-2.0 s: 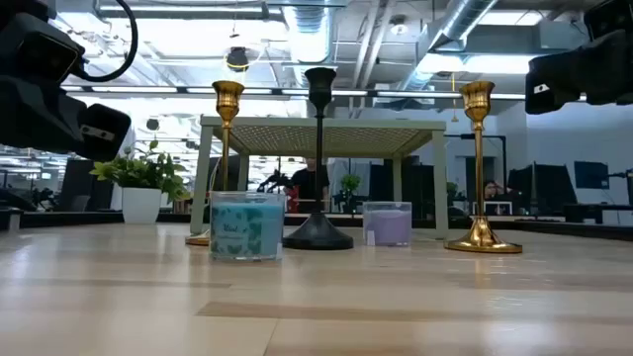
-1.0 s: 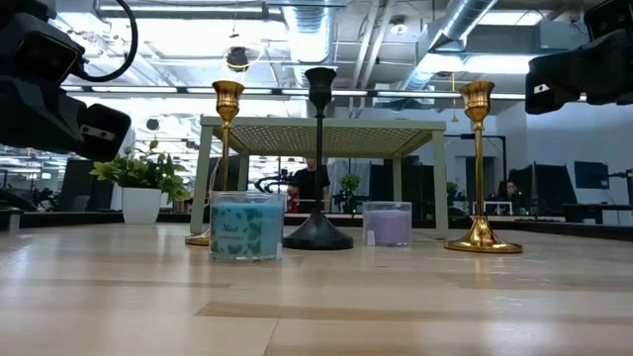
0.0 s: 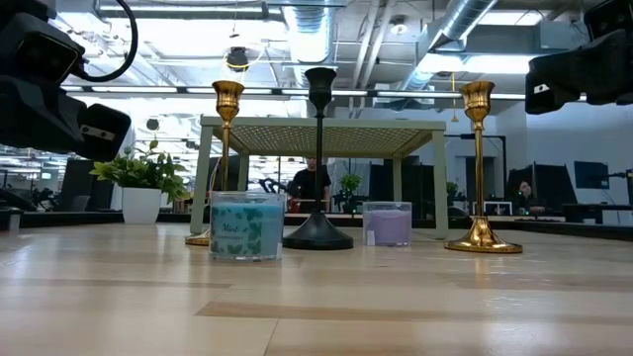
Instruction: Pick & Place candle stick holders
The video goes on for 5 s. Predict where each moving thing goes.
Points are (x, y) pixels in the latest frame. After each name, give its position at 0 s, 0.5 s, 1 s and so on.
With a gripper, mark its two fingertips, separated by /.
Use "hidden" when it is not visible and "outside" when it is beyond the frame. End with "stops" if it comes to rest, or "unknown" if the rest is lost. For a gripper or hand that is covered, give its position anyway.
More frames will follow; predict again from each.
robot's left gripper: (88, 154)/(87, 153) (88, 154)/(87, 154) (90, 148)/(89, 148) (94, 139)/(93, 139) (111, 88)/(111, 88) (113, 83)/(112, 83) (141, 154)/(141, 154) (159, 170)/(159, 170) (188, 184)/(188, 184) (195, 194)/(195, 194) (206, 195)/(204, 195)

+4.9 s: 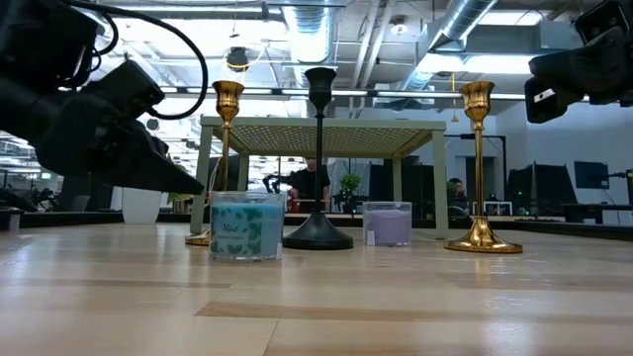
gold candlestick holder: (226, 164) (226, 164) (226, 164) (226, 164) (226, 164) (226, 164) (222, 163) (205, 124) (226, 51) (268, 29) (310, 55)
robot's left gripper: (206, 196)/(205, 195) (223, 178)/(218, 175) (228, 180)/(226, 179) (236, 214)/(235, 214) (243, 223)/(242, 224) (245, 216)/(244, 216) (243, 217)/(243, 217) (221, 185)/(221, 185) (237, 61)/(237, 60) (293, 34)/(293, 33) (325, 83)/(325, 82)

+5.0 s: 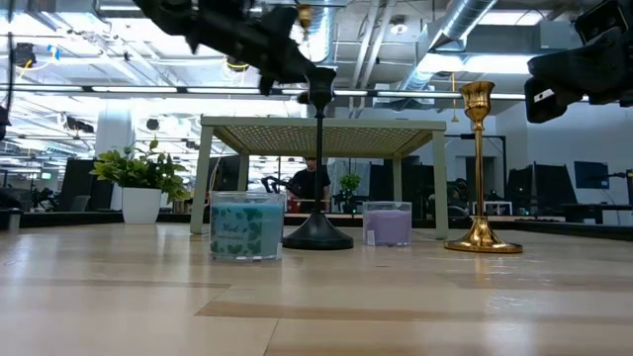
gold candlestick holder: (310, 55) (323, 86) (320, 94) (320, 97) (319, 101) stops
robot's left gripper: (325, 83)/(325, 82) (331, 118)/(331, 118) (330, 122)/(331, 122) (326, 133)/(327, 133) (324, 133)/(327, 132) (321, 134)/(327, 131) (299, 112)/(304, 108) (234, 111)/(233, 108) (201, 81)/(201, 81) (199, 104)/(199, 104) (229, 143)/(229, 143)

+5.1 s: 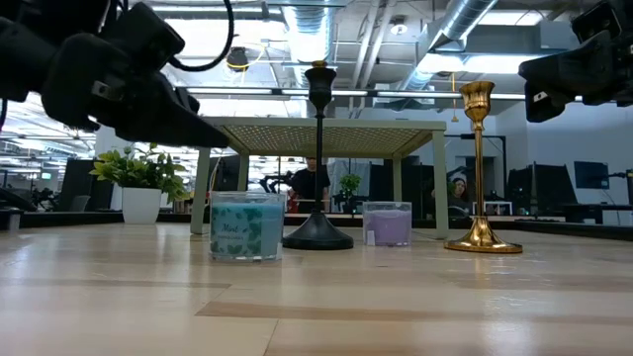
black candlestick holder: (318, 159) (318, 159) (318, 159) (318, 159) (318, 159) (319, 159) (321, 159) (318, 153) (293, 119) (237, 54) (243, 46)
robot's left gripper: (233, 148)/(233, 148) (272, 130)/(271, 130) (284, 155)/(284, 155) (292, 159)/(292, 156) (305, 146)/(306, 142) (323, 186)/(326, 184) (333, 185)/(335, 183) (331, 183)/(331, 183) (309, 134)/(310, 134) (251, 60)/(251, 59) outside

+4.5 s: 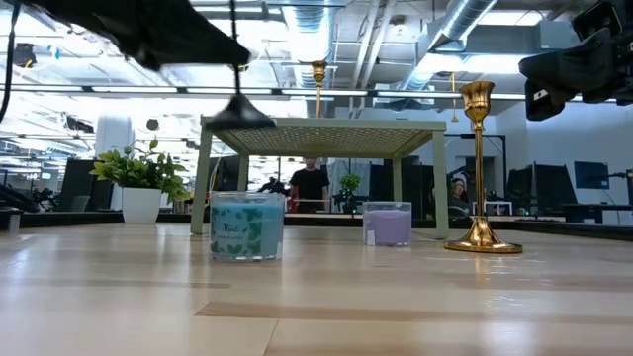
black candlestick holder: (237, 54) (243, 46) (249, 38) (256, 46) (267, 78) (274, 98) stops
robot's left gripper: (251, 60)/(251, 59) outside (251, 29)/(252, 29) (259, 65)/(260, 65) (270, 109)/(271, 109) (276, 119)/(276, 119) (272, 127)/(275, 125) (260, 101)/(263, 98) (254, 84)/(254, 79) (241, 49)/(241, 49) (210, 71)/(209, 70)

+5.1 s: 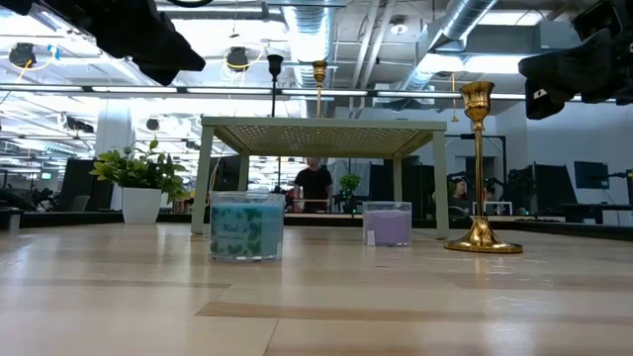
robot's right gripper: (518, 66)/(518, 66) (519, 65)/(519, 65) (518, 62)/(518, 62) (515, 112)/(515, 112) (519, 149)/(519, 149) (495, 179)/(495, 179) (518, 199)/(518, 199) (504, 205)/(504, 205) (493, 203)/(488, 214) (471, 177)/(465, 191) (467, 182)/(467, 183)

